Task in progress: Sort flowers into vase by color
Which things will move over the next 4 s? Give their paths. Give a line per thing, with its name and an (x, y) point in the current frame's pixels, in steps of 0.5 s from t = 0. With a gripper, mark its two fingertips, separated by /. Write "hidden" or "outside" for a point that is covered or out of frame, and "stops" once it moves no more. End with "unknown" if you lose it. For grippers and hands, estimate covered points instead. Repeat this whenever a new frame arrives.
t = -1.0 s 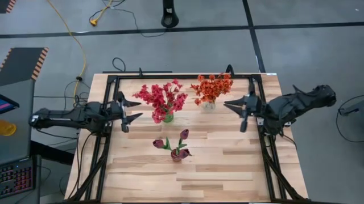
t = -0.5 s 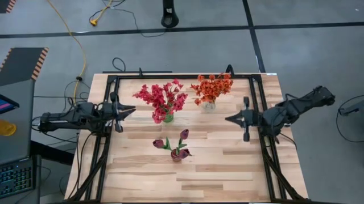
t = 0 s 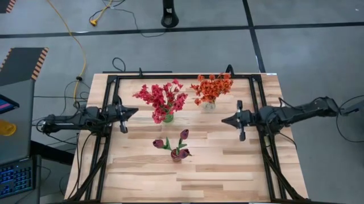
robot's right gripper: (221, 121)/(221, 121) (228, 117)/(228, 117) stops

